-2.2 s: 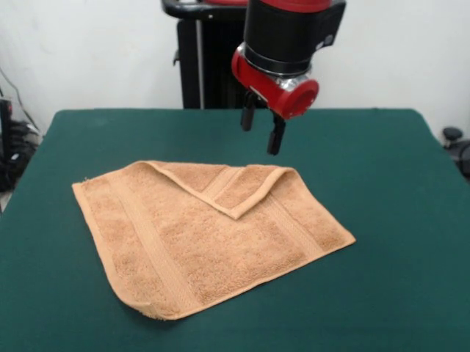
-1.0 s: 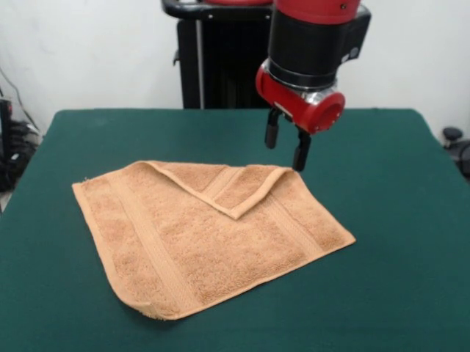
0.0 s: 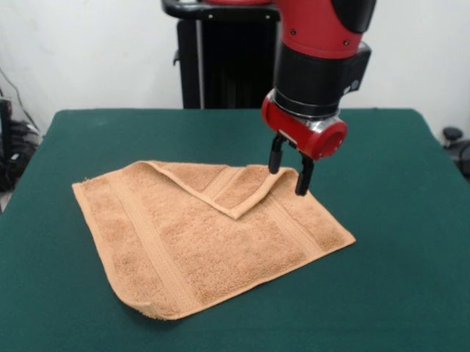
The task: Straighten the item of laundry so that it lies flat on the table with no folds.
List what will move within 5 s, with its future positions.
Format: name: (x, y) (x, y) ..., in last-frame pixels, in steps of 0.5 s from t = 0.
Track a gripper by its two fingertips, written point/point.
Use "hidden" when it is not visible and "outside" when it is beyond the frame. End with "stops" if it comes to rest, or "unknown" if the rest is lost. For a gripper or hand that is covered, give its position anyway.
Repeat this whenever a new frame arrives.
gripper: (297, 194)/(278, 177) (297, 186)/(278, 170) (283, 185)/(265, 168) (247, 181)/(233, 164) (242, 181)/(228, 164) (245, 185)/(231, 168) (235, 200)/(222, 182) (207, 220)/(195, 202) (200, 222)/(189, 204) (226, 211)/(212, 193) (234, 206)/(218, 188)

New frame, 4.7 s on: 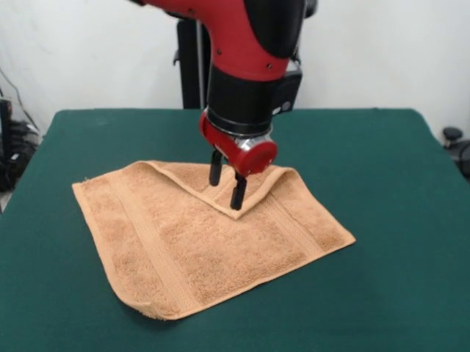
gripper: (233, 207)/(217, 189) (226, 208)/(211, 189) (221, 202)/(206, 184) (227, 192)/(213, 174) (242, 186)/(228, 169) (251, 186)/(236, 169) (250, 185)/(236, 168) (250, 188)/(235, 171) (254, 197)/(239, 181) (264, 206)/(248, 191) (268, 211)/(251, 196)

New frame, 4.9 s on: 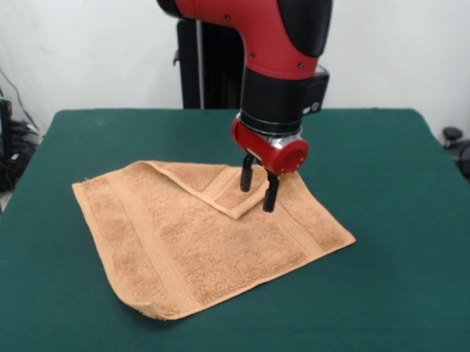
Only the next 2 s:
gripper: (266, 211)/(249, 195) (270, 211)/(253, 196) (270, 211)/(253, 196) (261, 211)/(244, 196) (254, 210)/(237, 194)

